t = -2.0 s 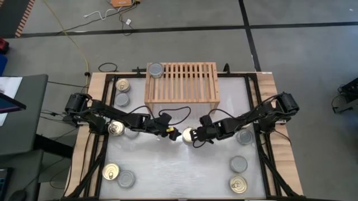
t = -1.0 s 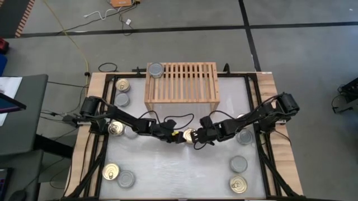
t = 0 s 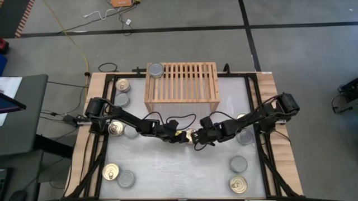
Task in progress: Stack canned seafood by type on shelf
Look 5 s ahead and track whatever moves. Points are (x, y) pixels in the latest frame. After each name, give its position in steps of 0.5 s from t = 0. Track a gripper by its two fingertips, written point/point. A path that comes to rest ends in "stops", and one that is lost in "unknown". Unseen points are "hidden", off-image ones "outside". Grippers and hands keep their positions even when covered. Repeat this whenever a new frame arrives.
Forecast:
gold-lidded seafood can: (191, 136) (192, 135) (192, 135) (192, 135) (193, 135) (193, 135) (195, 136) (195, 132) (194, 110) (198, 84) (205, 74)
robot's left gripper: (184, 140)/(190, 140) (185, 139)/(190, 139) (185, 138)/(190, 137) (187, 137)/(192, 137) (187, 136)/(192, 136) (188, 137)/(192, 136) (189, 138)/(193, 138) (190, 134)/(193, 133) (188, 109)/(192, 109) (190, 85)/(194, 83) (198, 74)/(202, 73)
robot's right gripper: (198, 133)/(198, 133) (200, 134)/(200, 133) (200, 134)/(200, 134) (201, 134)/(201, 134) (199, 134)/(199, 134) (199, 134)/(200, 134) (207, 137)/(208, 136) (221, 141)/(222, 141) (216, 147)/(216, 147) (213, 142)/(213, 142) (211, 137)/(211, 137)

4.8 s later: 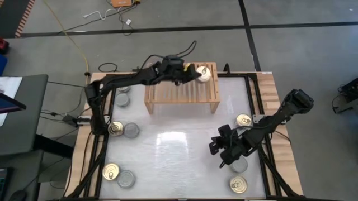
robot's left gripper: (197, 77)/(201, 75) (200, 73)/(205, 71) (199, 69)/(204, 69) (197, 68)/(203, 68) (198, 65)/(203, 66) (193, 67)/(199, 69) (187, 83)/(193, 87) (172, 112)/(177, 115) (154, 120)/(159, 124) (147, 112)/(151, 118) (143, 106)/(147, 111)
robot's right gripper: (211, 138)/(212, 138) (211, 135)/(211, 135) (211, 135)/(211, 135) (211, 135)/(211, 135) (211, 135)/(211, 135) (212, 135)/(212, 135) (214, 138)/(214, 137) (215, 140)/(216, 140) (208, 125)/(208, 125) (205, 92)/(205, 92) (199, 88)/(199, 88)

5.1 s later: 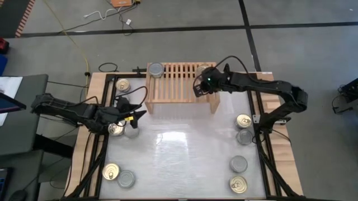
robot's left gripper: (142, 105)/(147, 110) (142, 105)/(147, 110) (142, 105)/(146, 110) (142, 105)/(146, 110) (142, 105)/(146, 110) (143, 106)/(147, 110) (154, 118)/(157, 122) (168, 135)/(172, 141) (177, 146)/(181, 152) (186, 151)/(191, 157) (176, 155)/(182, 159)
robot's right gripper: (199, 85)/(199, 85) (206, 81)/(206, 81) (205, 79)/(206, 79) (208, 79)/(209, 79) (212, 79)/(212, 78) (219, 93)/(219, 93) (222, 123)/(222, 123) (226, 141)/(226, 141) (236, 164)/(236, 164) (238, 168)/(238, 167) (220, 169)/(221, 169)

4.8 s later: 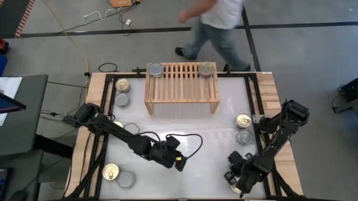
silver seafood can: (236, 164) (225, 161) (215, 159) (215, 160) (215, 160) (215, 160) (215, 160) (215, 160) (215, 160) (208, 160) (201, 160)
robot's left gripper: (182, 153)/(187, 158) (174, 155)/(180, 159) (175, 149)/(180, 155) (184, 149)/(188, 154) (186, 150)/(189, 155) (197, 156)/(202, 159) (203, 156)/(208, 159) (201, 154)/(206, 158) (191, 152)/(197, 157) (176, 150)/(182, 154) (169, 153)/(173, 155)
robot's right gripper: (230, 169)/(230, 169) (210, 162)/(210, 162) (222, 159)/(223, 158) (225, 167)/(228, 166) (225, 160)/(231, 159) (231, 161)/(236, 158) (225, 155)/(227, 154) (221, 162)/(222, 162) (228, 158)/(229, 158) (208, 157)/(208, 157) (203, 154)/(203, 154)

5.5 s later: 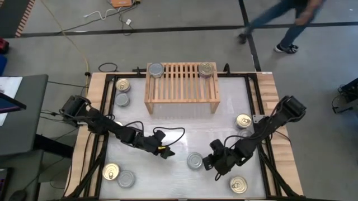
robot's left gripper: (171, 152)/(175, 154) (172, 151)/(176, 153) (172, 150)/(176, 152) (171, 153)/(175, 155) (178, 160)/(183, 162) (182, 162)/(187, 163) (185, 164)/(190, 164) (184, 165)/(189, 166) (185, 164)/(190, 164) (189, 160)/(194, 161) (190, 160)/(193, 161)
robot's right gripper: (205, 160)/(206, 159) (204, 161)/(206, 160) (201, 161)/(203, 160) (200, 159)/(201, 158) (198, 156)/(199, 156) (198, 154)/(198, 153) (198, 157)/(198, 157) (200, 157)/(200, 157) (202, 158)/(202, 158) stops

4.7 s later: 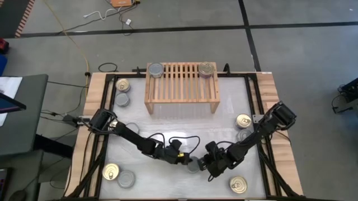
silver seafood can: (194, 165) (194, 166) (202, 157) (182, 118) (156, 73) (156, 69) (155, 66) stops
robot's left gripper: (188, 160)/(193, 161) (192, 162)/(194, 162) (199, 151)/(201, 151) (174, 106)/(176, 106) (151, 71)/(153, 70) (151, 64)/(153, 63) (150, 62)/(152, 61) stops
robot's right gripper: (202, 159)/(202, 159) (206, 162)/(207, 162) (214, 163)/(214, 163) (211, 160)/(212, 159) (196, 139)/(196, 139) (194, 134)/(194, 133) stops

